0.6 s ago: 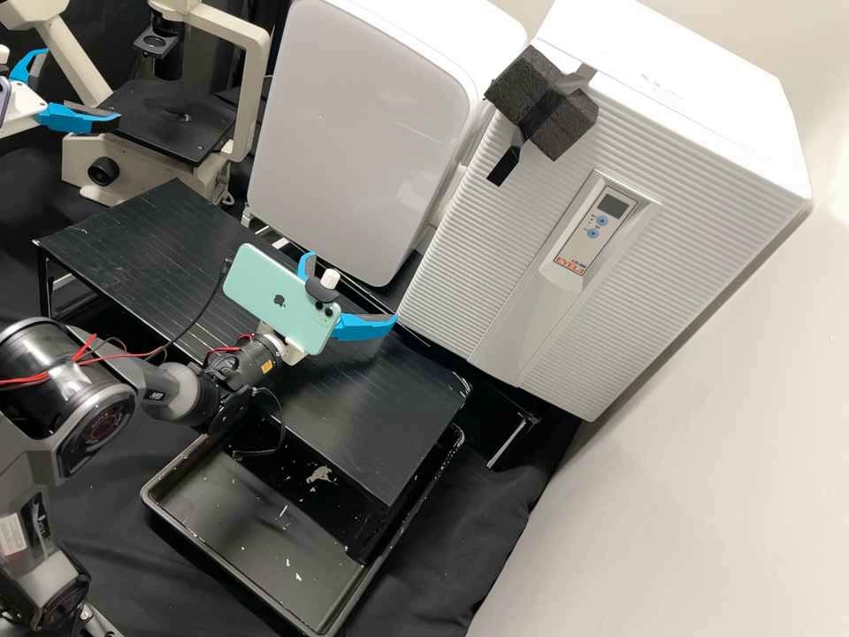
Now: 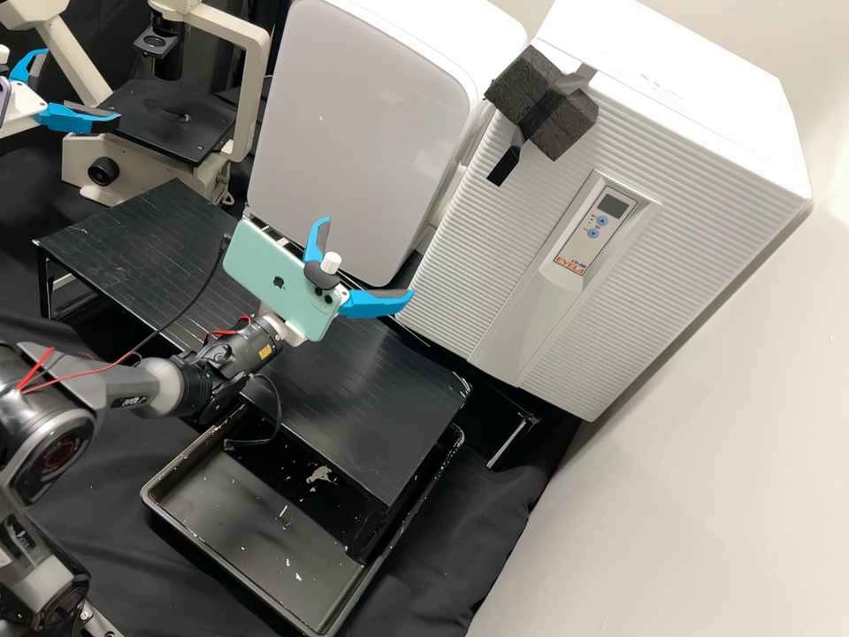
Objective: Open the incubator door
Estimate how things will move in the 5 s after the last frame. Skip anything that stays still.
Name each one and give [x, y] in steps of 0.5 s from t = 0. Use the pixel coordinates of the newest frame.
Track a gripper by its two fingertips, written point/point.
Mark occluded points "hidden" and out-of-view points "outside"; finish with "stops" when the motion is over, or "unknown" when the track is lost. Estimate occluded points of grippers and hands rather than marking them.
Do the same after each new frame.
right gripper: [328, 219]/[413, 293] [395, 192]/[463, 282] [453, 170]/[508, 273] [463, 170]/[522, 273] [459, 170]/[517, 273] [458, 178]/[516, 277] [458, 183]/[517, 281] [458, 184]/[516, 275] [457, 186]/[510, 264] [457, 186]/[505, 249] [457, 188]/[501, 241]

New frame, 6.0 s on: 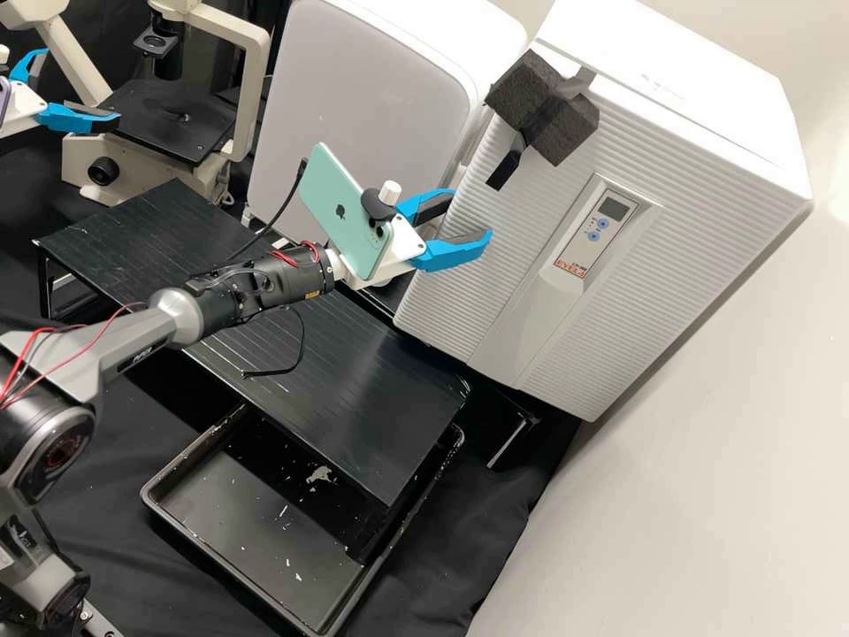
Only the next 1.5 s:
white ribbed incubator door: [582, 247] [582, 256] [589, 277] [608, 318]
right gripper: [455, 192]/[492, 231] [451, 212]/[480, 248] [458, 256]/[474, 291] [484, 309]/[488, 349]

